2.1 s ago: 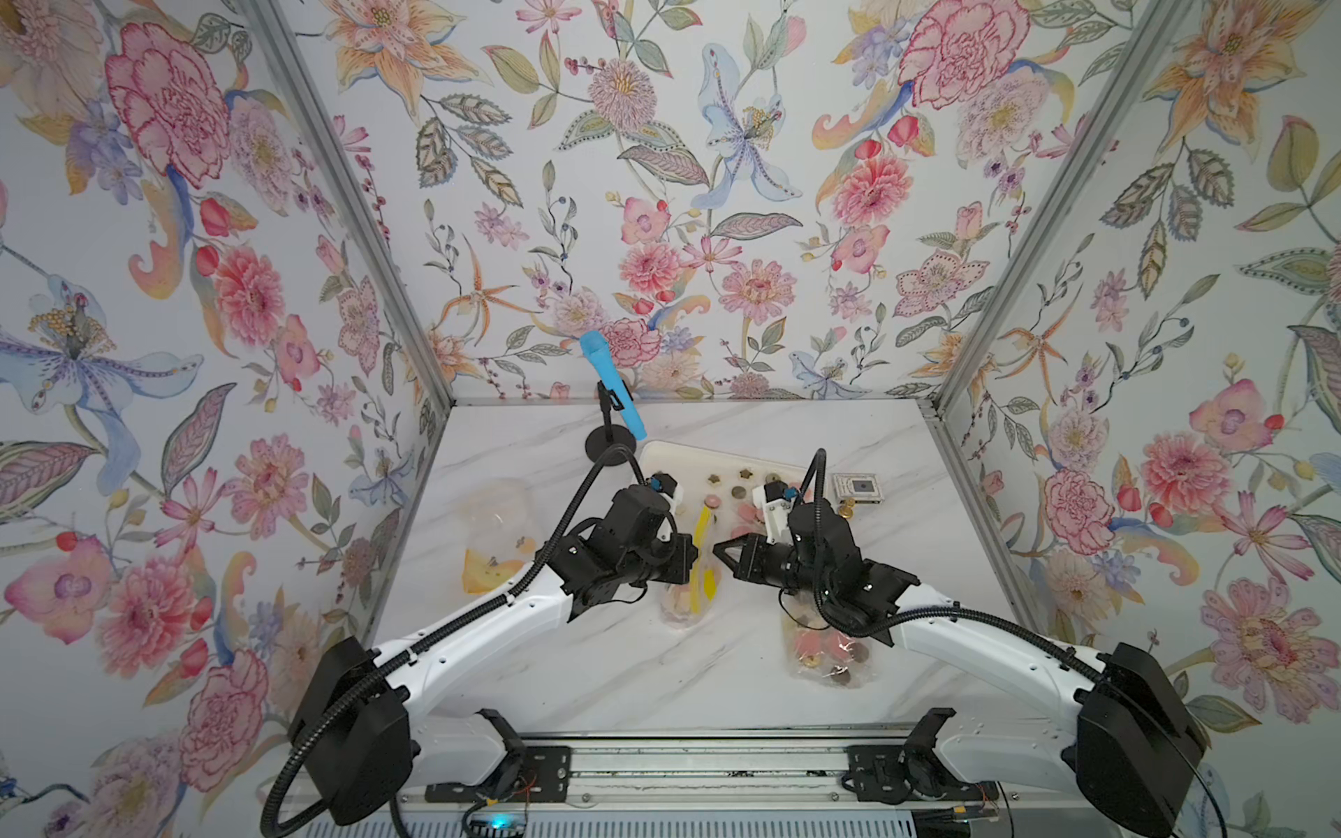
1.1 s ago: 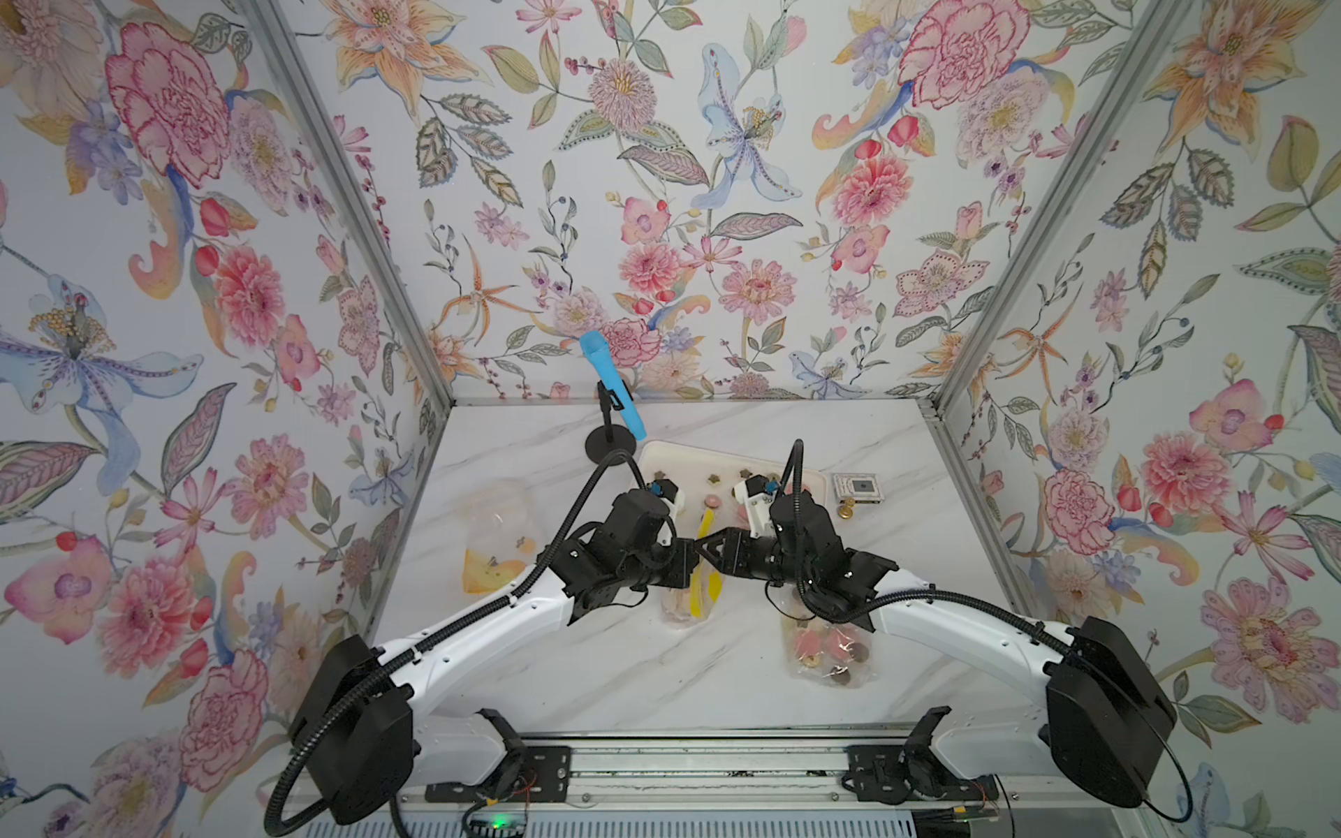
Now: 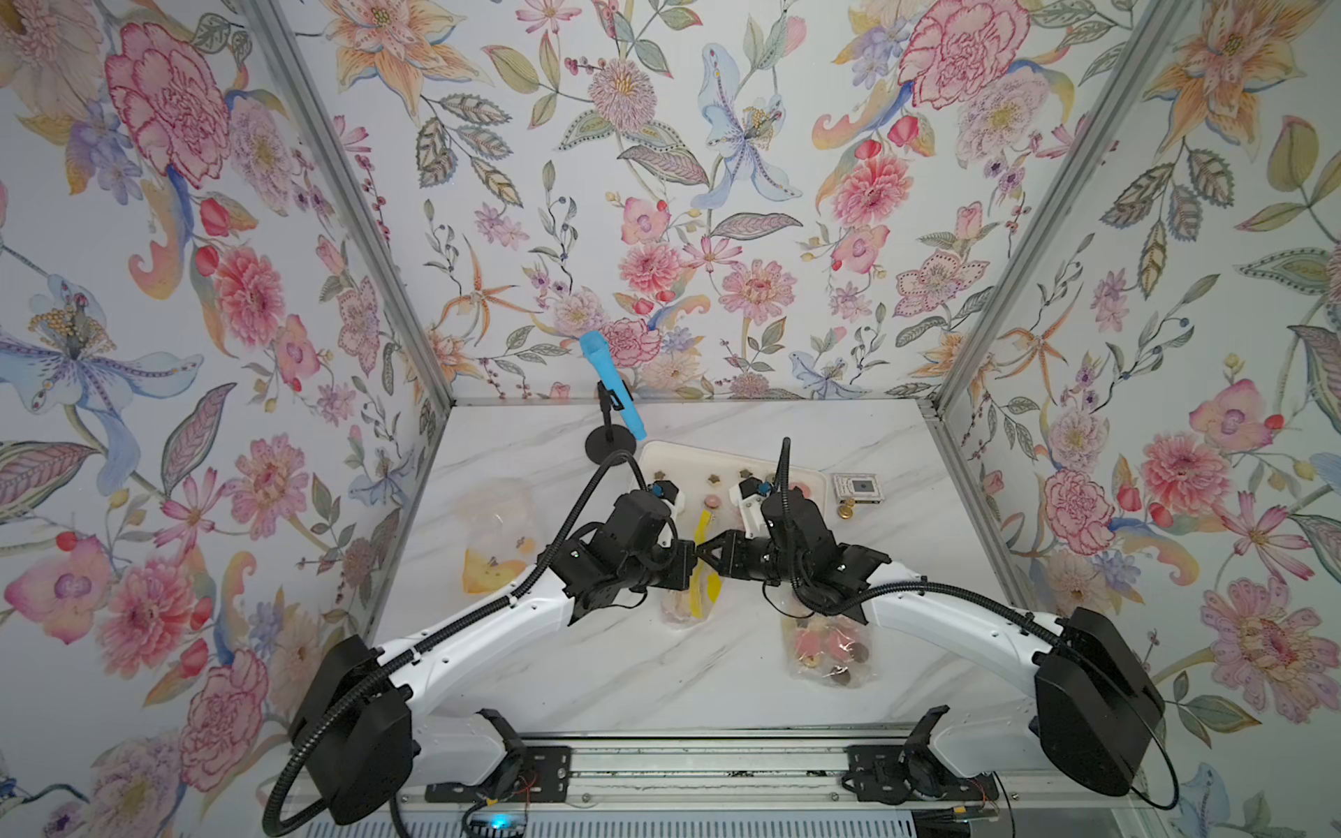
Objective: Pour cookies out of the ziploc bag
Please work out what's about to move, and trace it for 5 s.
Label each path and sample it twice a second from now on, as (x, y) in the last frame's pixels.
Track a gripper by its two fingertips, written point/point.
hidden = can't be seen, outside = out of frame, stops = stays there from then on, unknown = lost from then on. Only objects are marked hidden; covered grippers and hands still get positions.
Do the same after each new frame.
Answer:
robot's left gripper: (697, 561)/(697, 561) (697, 561)/(697, 561) (694, 558)/(694, 558) (697, 547)/(697, 547) (693, 548)/(693, 548) (684, 539)/(684, 539) (677, 529)/(677, 529) stops
robot's right gripper: (697, 551)/(701, 552) (696, 552)/(699, 553) (693, 550)/(693, 550) (694, 542)/(694, 542) (696, 546)/(696, 546) (709, 558)/(710, 558) (738, 551)/(738, 551) (754, 551)/(754, 551) (742, 551)/(770, 545) (695, 586)/(719, 555) (664, 587)/(683, 558)

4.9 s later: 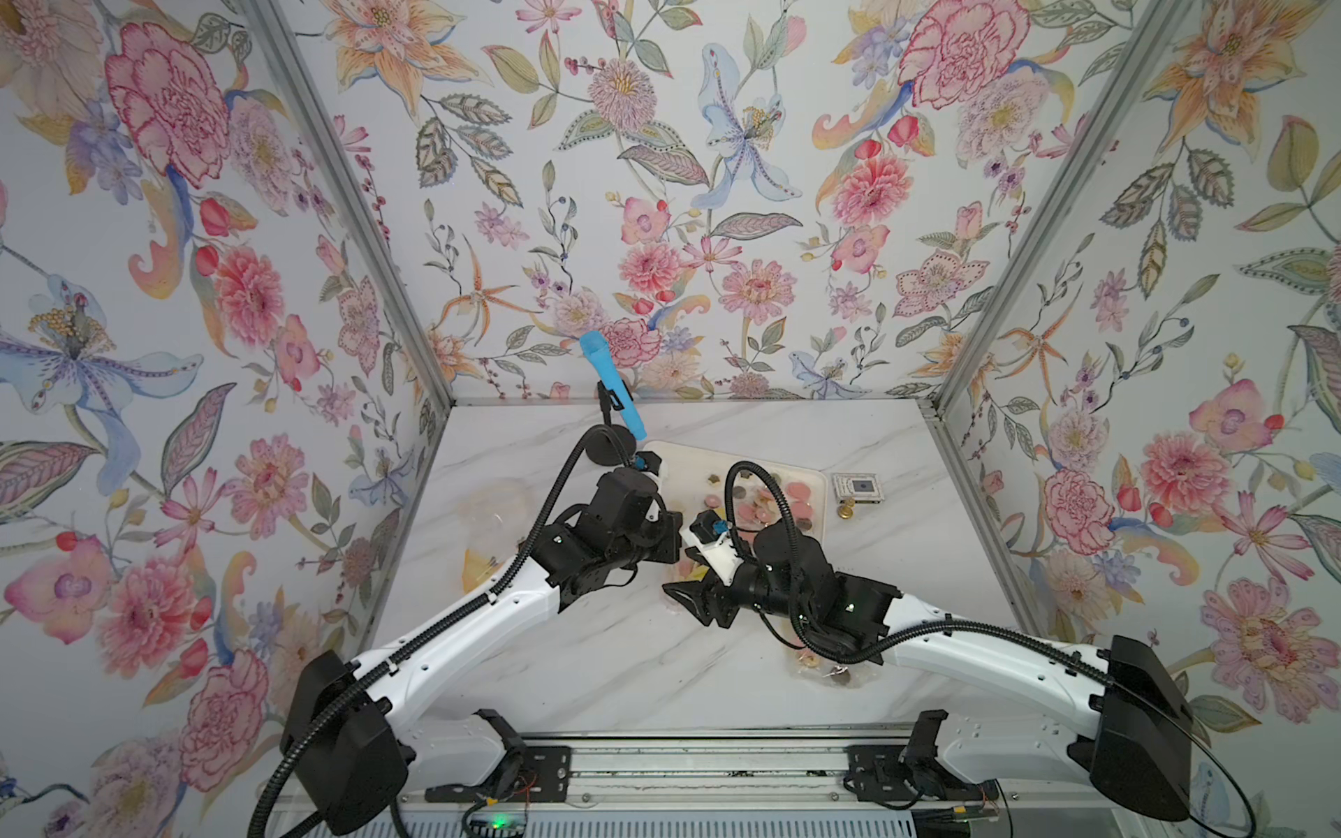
ziploc bag with yellow seal: (696, 559) (696, 561) (696, 561) (694, 559) (701, 551) (719, 545) (736, 545) stops
robot's left gripper: (680, 526)/(680, 526) (685, 529)/(685, 529) (686, 531)/(690, 531) (643, 530)/(689, 528) (606, 531)/(650, 523) (611, 545)/(649, 537) (636, 566)/(665, 555) (669, 573)/(686, 565) (683, 590)/(696, 581) (686, 584)/(695, 576) (688, 574)/(696, 568)
robot's right gripper: (664, 587)/(685, 556) (673, 594)/(686, 574) (680, 578)/(681, 577) (680, 566)/(681, 566) (688, 542)/(688, 542) (715, 518)/(715, 518) (755, 519)/(755, 519) stops

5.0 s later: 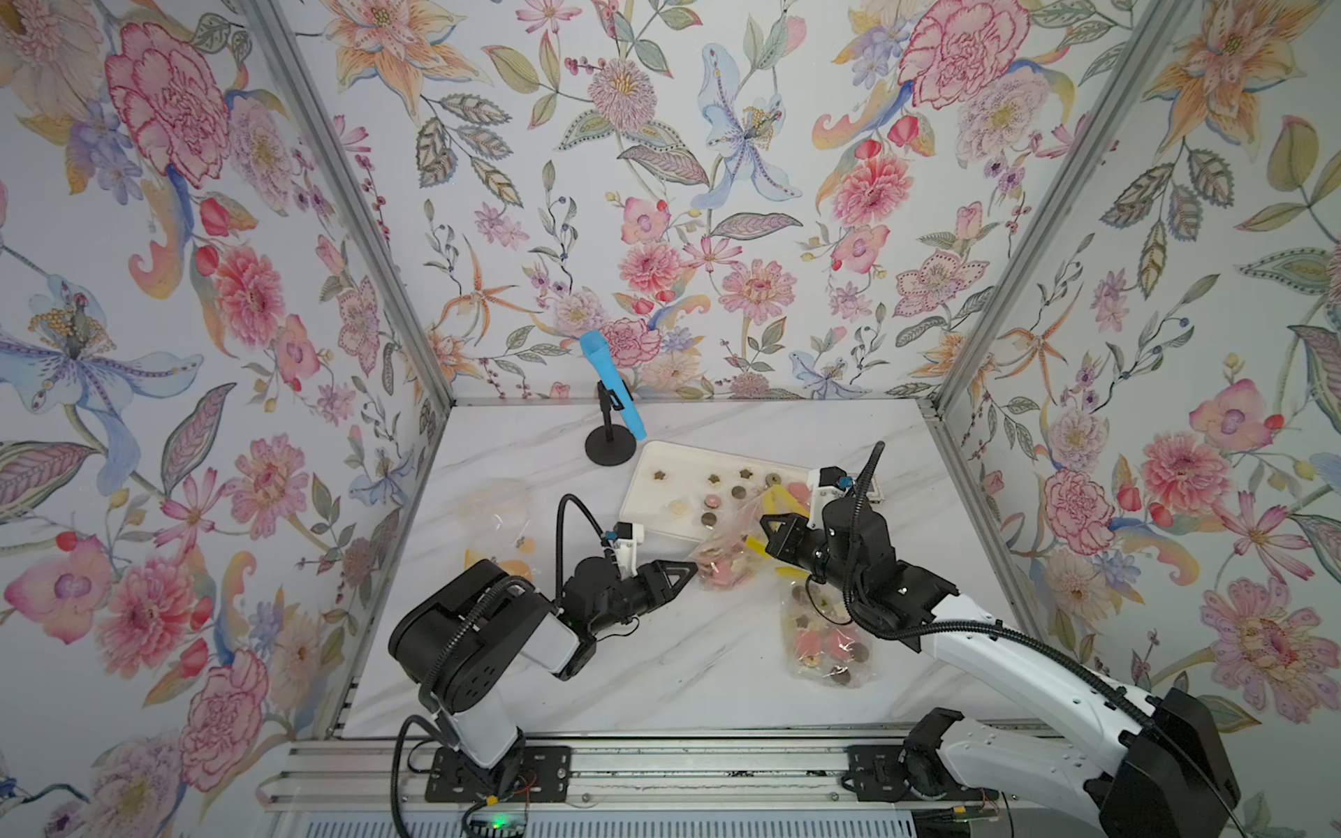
ziploc bag with yellow seal: (746, 545) (746, 545) (748, 545) (750, 545) (752, 545) (752, 547) (719, 525) (676, 508) (633, 491) (644, 495) (668, 503)
robot's left gripper: (688, 574)/(696, 568) (689, 575)/(698, 570) (695, 567)/(698, 564) (697, 562)/(703, 558) (707, 562)/(711, 559) (712, 552)/(712, 552) (681, 516)/(681, 516) (637, 474)/(637, 474) (607, 454)/(607, 454) (620, 465)/(620, 465) (658, 475)/(658, 475)
robot's right gripper: (762, 519)/(763, 519) (763, 521)/(763, 521) (763, 520)/(763, 521) (765, 519)/(765, 519) (765, 519)/(765, 519) (764, 518)/(764, 518) (742, 484)/(742, 484) (695, 467)/(696, 467) (658, 464)/(658, 464) (659, 488)/(659, 488) (697, 503)/(697, 503)

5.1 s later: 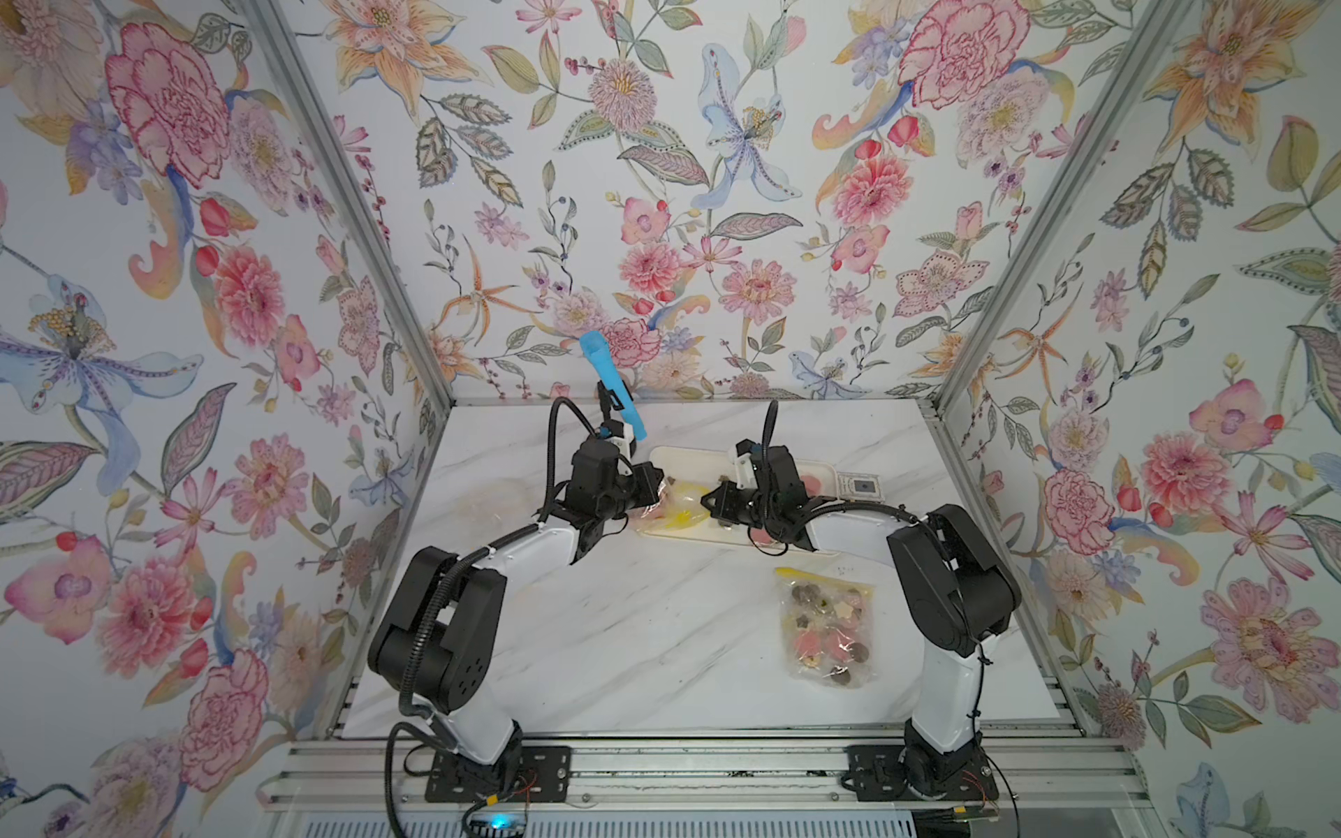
ziploc bag with yellow seal: (673, 505) (676, 499) (690, 500) (712, 505) (715, 494) (719, 487) (723, 486) (728, 484) (710, 481) (704, 497) (725, 496)
robot's left gripper: (663, 473)/(663, 473) (665, 451)/(665, 451) (674, 457)/(674, 457) (706, 458)/(706, 458) (724, 443)/(724, 443) (711, 431)/(711, 431) (708, 434)/(708, 434) (723, 429)/(723, 429) (712, 418)/(712, 418) (703, 443)/(703, 443) (722, 443)/(722, 443)
robot's right gripper: (702, 500)/(702, 500) (704, 492)/(704, 492) (713, 492)/(713, 492) (746, 491)/(747, 491) (763, 490)/(763, 490) (735, 483)/(735, 483) (744, 471)/(745, 471) (758, 467)/(758, 467) (732, 477)/(732, 477) (726, 494)/(726, 494) (756, 487)/(757, 487)

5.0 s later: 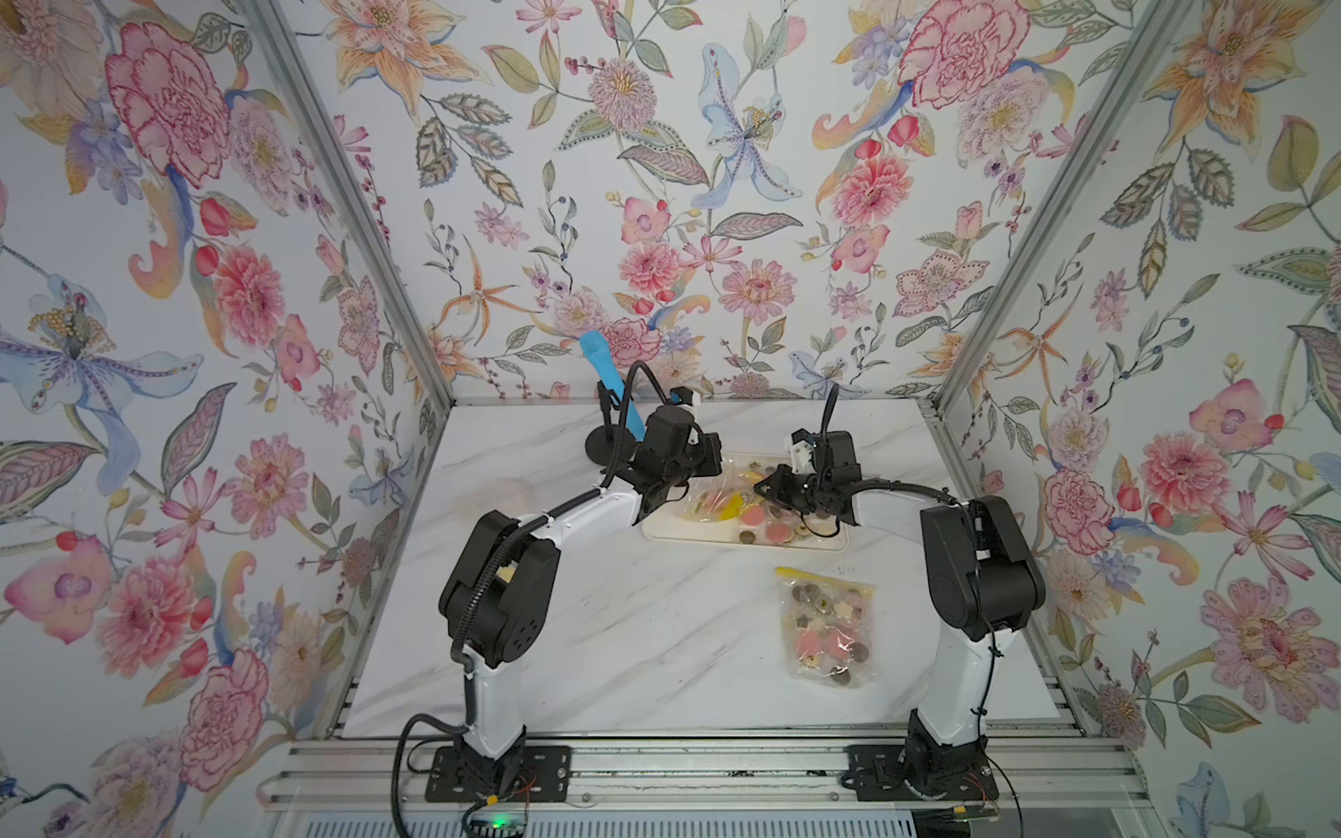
ziploc bag with yellow seal: (725, 497) (720, 487) (705, 473) (707, 465) (712, 468) (710, 485) (727, 489) (740, 492) (726, 488) (722, 484) (706, 478)
robot's left gripper: (721, 444)/(721, 444) (721, 427)/(721, 427) (698, 418)/(698, 418) (706, 406)/(706, 406) (705, 407)/(705, 407) (718, 425)/(718, 425) (744, 425)/(744, 425) (755, 426)/(755, 426) (742, 416)/(742, 416) (725, 421)/(725, 421) (698, 418)/(698, 418)
robot's right gripper: (755, 488)/(755, 488) (748, 481)/(748, 481) (727, 471)/(727, 471) (734, 458)/(734, 458) (737, 468)/(737, 469) (732, 494)/(732, 494) (753, 492)/(753, 492) (769, 495)/(769, 495) (749, 491)/(749, 492) (745, 489)/(745, 489) (745, 474)/(762, 481)

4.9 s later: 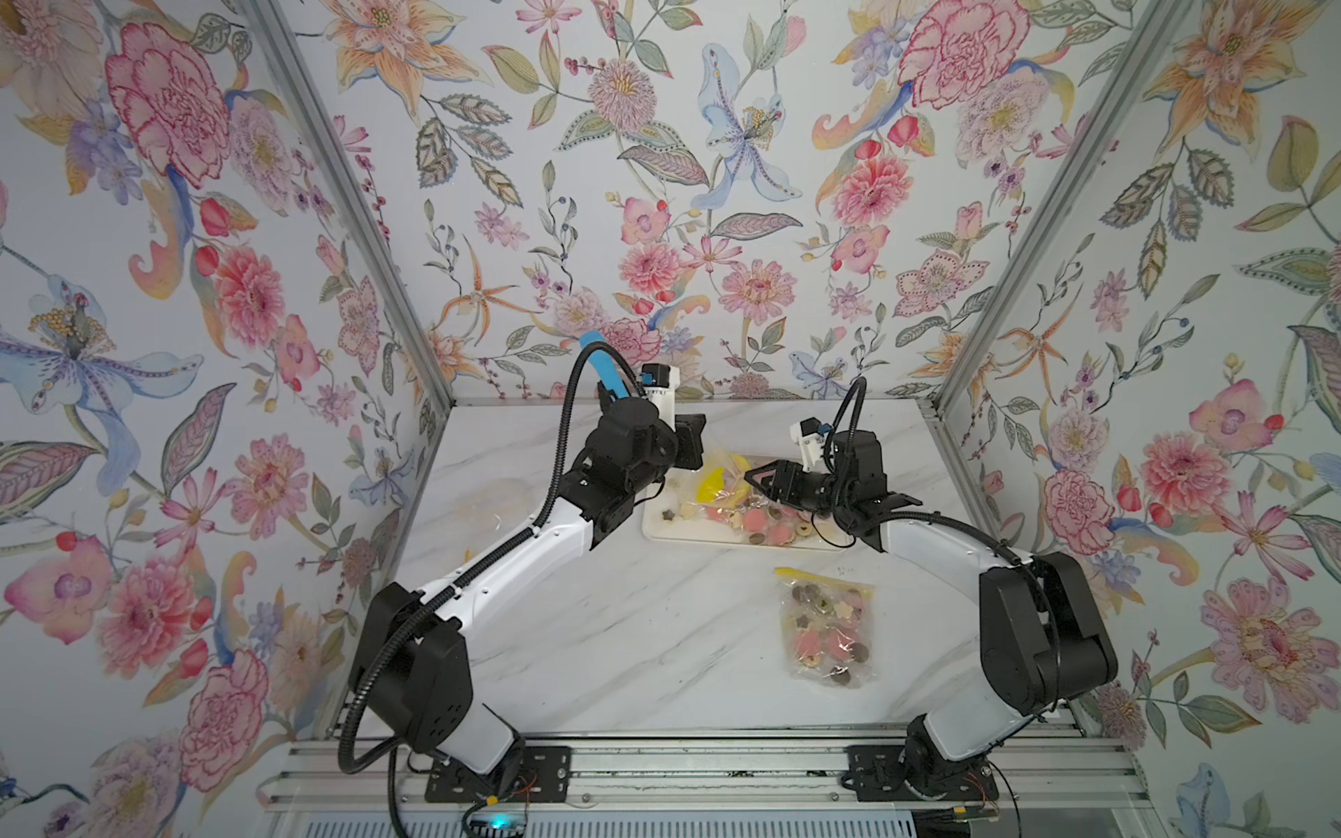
ziploc bag with yellow seal: (712, 478) (668, 478) (610, 490) (596, 493) (581, 496) (570, 499) (571, 500) (579, 496) (597, 507) stops
robot's left gripper: (703, 417)/(703, 417) (641, 422)/(641, 422) (583, 445)/(583, 445) (551, 442)/(551, 442) (553, 483)/(556, 483) (532, 500)/(577, 493) (539, 493)/(593, 484) (550, 514)/(603, 507) (561, 527)/(610, 521) (577, 524)/(623, 519) (581, 520)/(627, 516)
robot's right gripper: (745, 476)/(760, 482) (750, 487)/(777, 497) (769, 503)/(798, 515) (786, 514)/(814, 529) (796, 514)/(822, 531) (801, 515)/(826, 534) (838, 528)/(864, 553) (871, 563)/(892, 589) (868, 580)/(884, 605) (859, 570)/(871, 592) (853, 577)/(864, 600)

